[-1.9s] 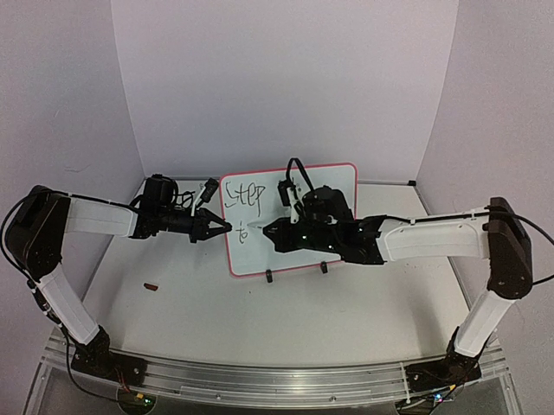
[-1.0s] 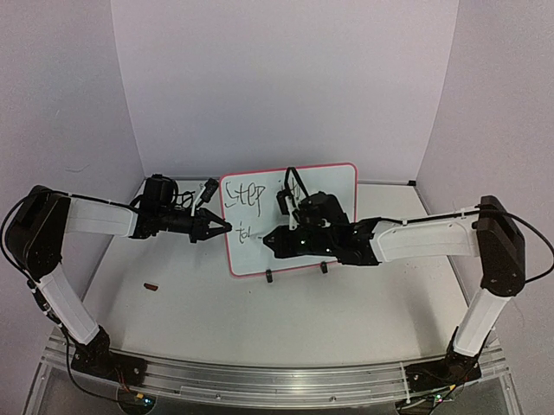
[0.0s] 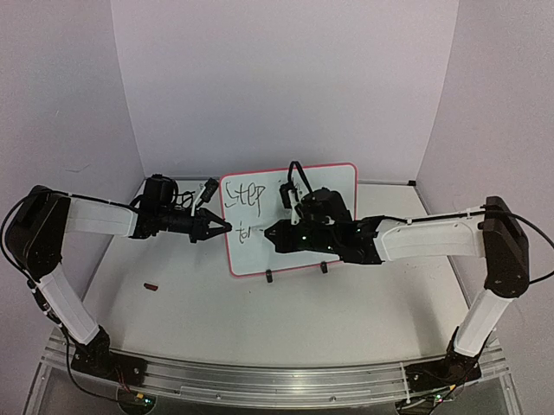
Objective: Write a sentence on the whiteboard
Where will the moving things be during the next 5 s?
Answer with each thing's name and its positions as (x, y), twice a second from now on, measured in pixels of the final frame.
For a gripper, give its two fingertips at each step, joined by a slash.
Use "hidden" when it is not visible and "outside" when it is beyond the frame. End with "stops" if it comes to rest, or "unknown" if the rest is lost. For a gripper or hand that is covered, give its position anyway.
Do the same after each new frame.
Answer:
white marker pen: (263, 231) (267, 235) (268, 237) (268, 237) (268, 235) (270, 233) (273, 234) (275, 237) (280, 227) (280, 229) (278, 233)
right gripper: (264, 234)/(265, 230) (268, 239)/(269, 235) (269, 240)/(269, 236) (269, 241)/(270, 236) (269, 238)/(270, 234) (271, 237)/(272, 233) (273, 239)/(274, 234) (275, 241)/(276, 237) (280, 232)/(281, 227) (281, 233)/(282, 229) (279, 238)/(280, 233)

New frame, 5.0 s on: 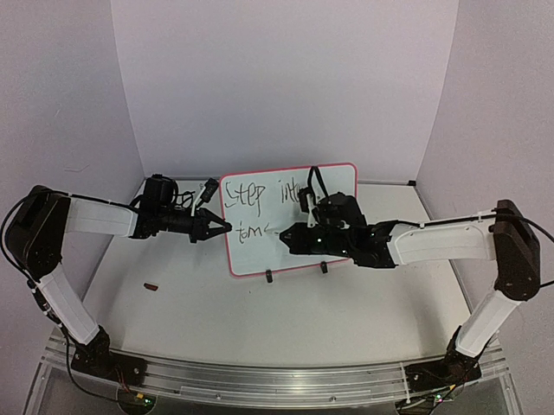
white marker pen: (278, 233) (279, 229) (279, 226) (282, 224) (286, 223) (286, 230) (286, 235) (289, 231) (294, 226) (295, 222) (296, 229)
right gripper: (279, 238)/(280, 233) (279, 233)/(280, 229) (280, 229)/(281, 225) (282, 227)/(283, 223) (286, 227)/(287, 223) (287, 234)/(287, 230) (287, 239)/(287, 235) (289, 235)/(290, 230) (294, 230)/(295, 226) (295, 227)/(295, 222) (296, 233)/(297, 229)

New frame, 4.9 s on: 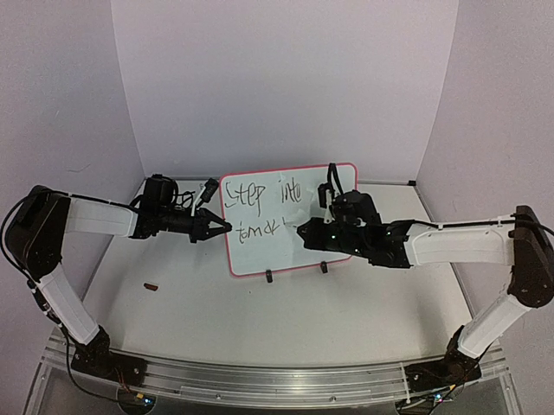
white marker pen: (296, 227) (296, 232) (296, 230) (298, 226) (301, 225) (304, 224) (307, 222) (307, 225) (307, 228) (309, 230) (306, 222)
right gripper: (296, 232)/(297, 227) (295, 237)/(296, 232) (296, 234)/(297, 230) (298, 230)/(299, 226) (301, 230)/(302, 225) (304, 229)/(305, 224) (308, 227)/(309, 222) (307, 230)/(308, 226) (307, 232)/(308, 228) (309, 234)/(309, 230) (306, 227)/(307, 222)

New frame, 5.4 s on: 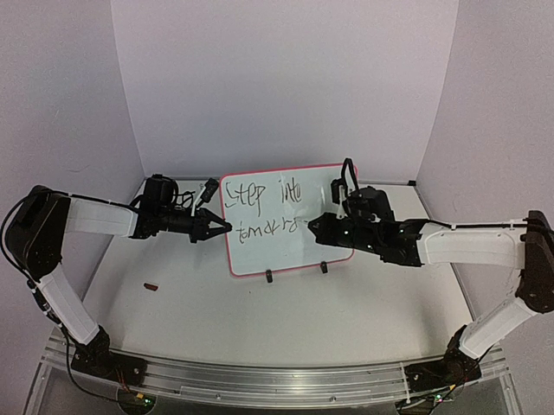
white marker pen: (307, 222) (309, 223) (309, 226) (311, 228) (313, 227) (316, 229) (317, 228) (317, 224) (327, 217) (333, 217) (331, 222)
right gripper: (307, 227)/(308, 222) (309, 228)/(310, 223) (309, 230)/(310, 226) (311, 233)/(312, 228) (313, 232)/(313, 227) (315, 233)/(317, 229) (317, 233)/(318, 228) (317, 228)/(318, 224) (327, 222)/(328, 217) (333, 222)/(334, 218) (331, 227)/(332, 223)

